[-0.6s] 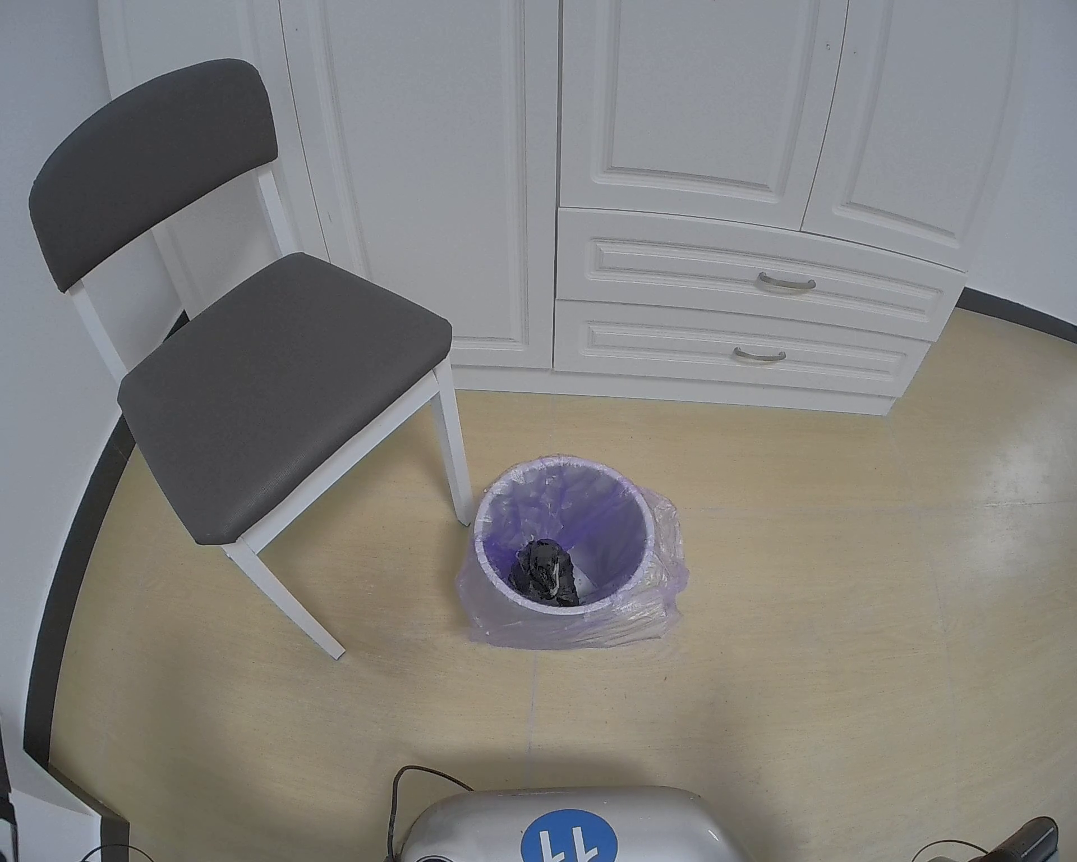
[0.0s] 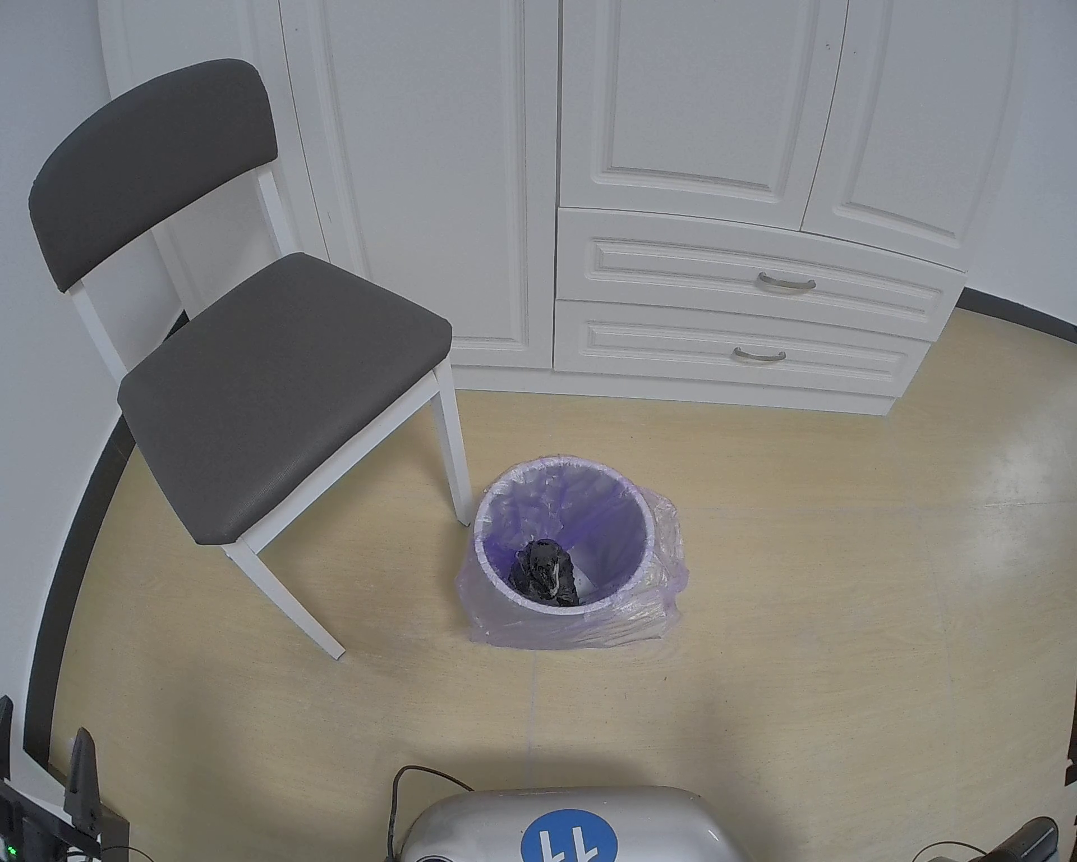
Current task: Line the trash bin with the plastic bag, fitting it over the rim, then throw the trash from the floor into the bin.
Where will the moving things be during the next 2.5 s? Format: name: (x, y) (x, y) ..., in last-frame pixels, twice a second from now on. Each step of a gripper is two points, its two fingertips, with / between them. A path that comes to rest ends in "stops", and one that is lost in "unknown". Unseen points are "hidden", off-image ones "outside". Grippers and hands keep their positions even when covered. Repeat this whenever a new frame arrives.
robot's left gripper: (9, 700)/(83, 730) (15, 707)/(88, 733) (25, 711)/(99, 741) (30, 712)/(105, 745) (51, 723)/(132, 768) (48, 723)/(126, 763)
robot's right gripper: outside (1048, 689)/outside (1016, 719)/(1076, 678) (1030, 705)/outside (1002, 734)/(1061, 694) (1003, 733)/(1060, 695)

